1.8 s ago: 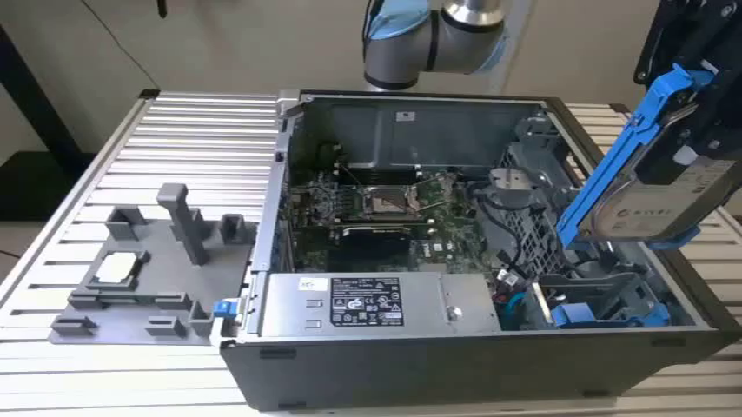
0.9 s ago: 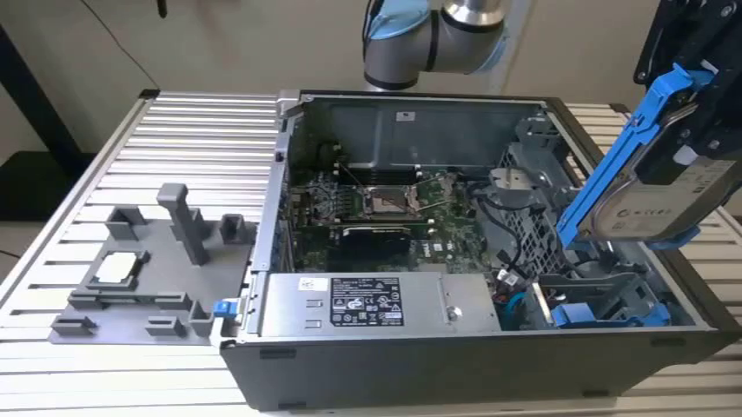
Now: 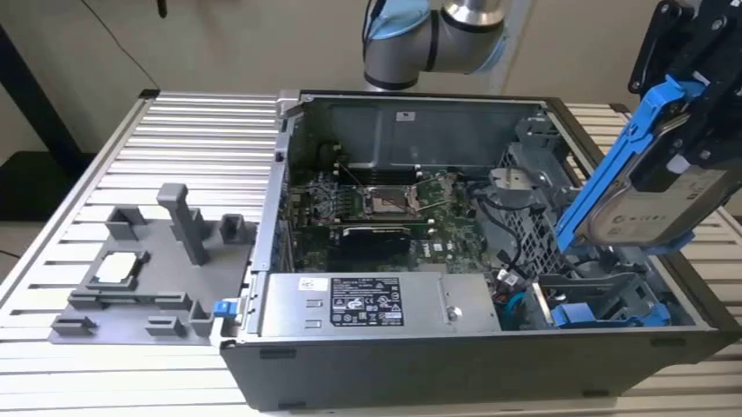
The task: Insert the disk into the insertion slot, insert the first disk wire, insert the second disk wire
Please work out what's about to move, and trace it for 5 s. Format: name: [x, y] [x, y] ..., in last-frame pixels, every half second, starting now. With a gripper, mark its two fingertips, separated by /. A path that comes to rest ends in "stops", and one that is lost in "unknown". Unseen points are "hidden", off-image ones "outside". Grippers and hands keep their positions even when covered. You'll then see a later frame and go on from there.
hard disk in blue caddy: [660, 176] [653, 185] [649, 192] [645, 199] [641, 208] [637, 216] [633, 225] [629, 230] [628, 234] [625, 240] [623, 245]
gripper: [631, 162]/[647, 184] [625, 172]/[641, 193] [622, 178]/[637, 200] [622, 184]/[637, 206] [620, 192]/[635, 213] [616, 201]/[630, 222] [611, 209]/[625, 230] [608, 215]/[622, 236] [608, 219]/[621, 241] [606, 225]/[620, 247] [604, 230]/[617, 252]

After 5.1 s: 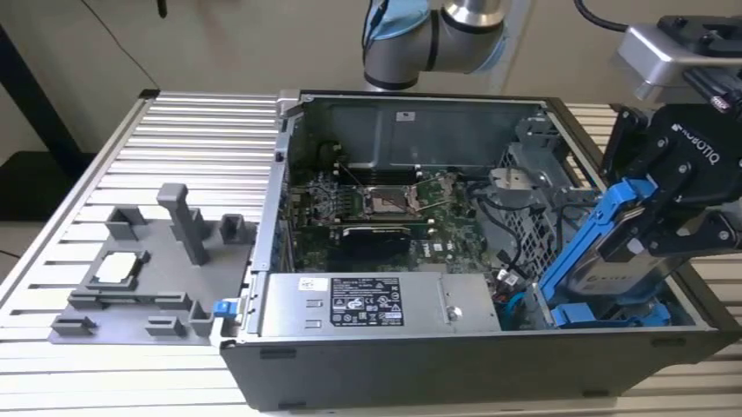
hard disk in blue caddy: [623, 246] [619, 251] [616, 257] [613, 263] [610, 268] [609, 270] [605, 279] [597, 299] stops
gripper: [603, 231]/[616, 253] [599, 237]/[611, 259] [594, 244]/[606, 265] [590, 250]/[601, 271] [586, 255]/[597, 276] [585, 256]/[596, 277] [585, 255]/[597, 278] [587, 247]/[602, 276] [598, 232]/[615, 261] [601, 222]/[618, 251] [602, 208]/[617, 237]

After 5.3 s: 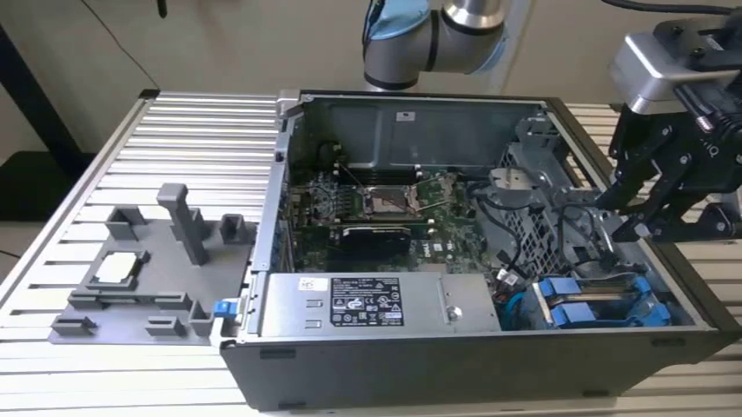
gripper: [609, 205]/[625, 234] [626, 201]/[643, 230] [619, 191]/[635, 217] [631, 191]/[648, 217] [629, 192]/[646, 217] [627, 191]/[645, 216] [627, 191]/[644, 216] [629, 195]/[641, 212] [630, 195]/[641, 211] [632, 199]/[637, 207] [632, 201]/[637, 209]

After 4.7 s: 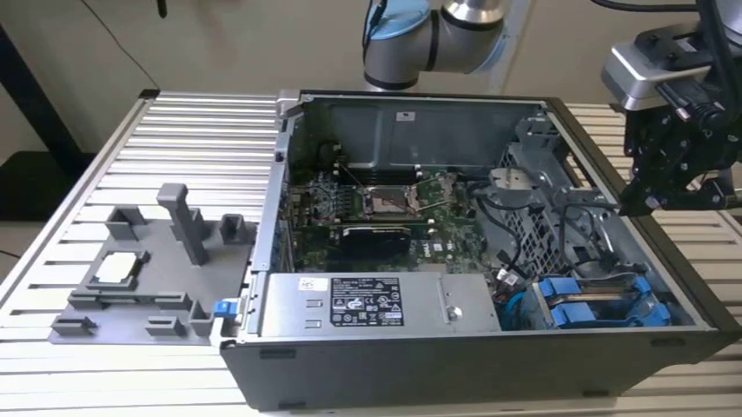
black disk cable: [582, 206] [581, 208] [580, 210] [579, 213] [578, 217] [577, 220] [576, 221] stops
gripper: [632, 199]/[637, 207] [632, 204]/[637, 211] [632, 209]/[637, 217] [629, 215]/[634, 223] [626, 224]/[631, 232] [622, 230]/[627, 238] [621, 234]/[627, 242] [621, 234]/[626, 242] [620, 235]/[625, 242] [617, 238]/[622, 246] [617, 246]/[622, 254]

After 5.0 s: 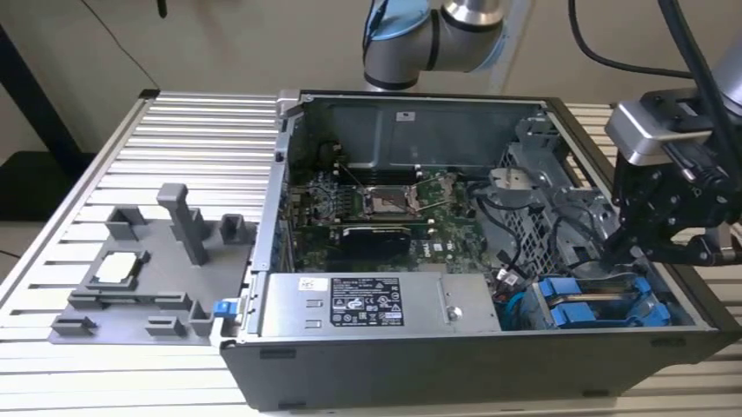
gripper: [617, 246]/[622, 254] [622, 256]/[627, 264] [623, 261]/[628, 270] [624, 262]/[629, 270] [626, 264]/[631, 272] [624, 266]/[629, 275] stops

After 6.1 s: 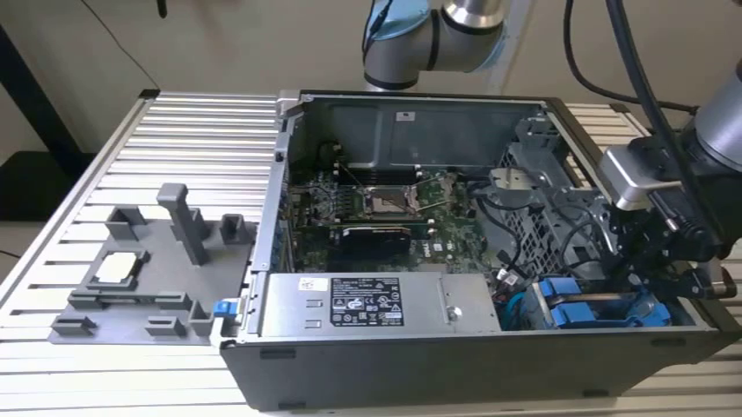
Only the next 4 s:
gripper: [617, 272]/[622, 280] [616, 266]/[625, 281] [626, 255]/[635, 270] [635, 244]/[645, 259] [647, 230]/[658, 246] [646, 231]/[657, 246] [644, 228]/[656, 243] [648, 221]/[660, 236] [651, 218]/[663, 232]

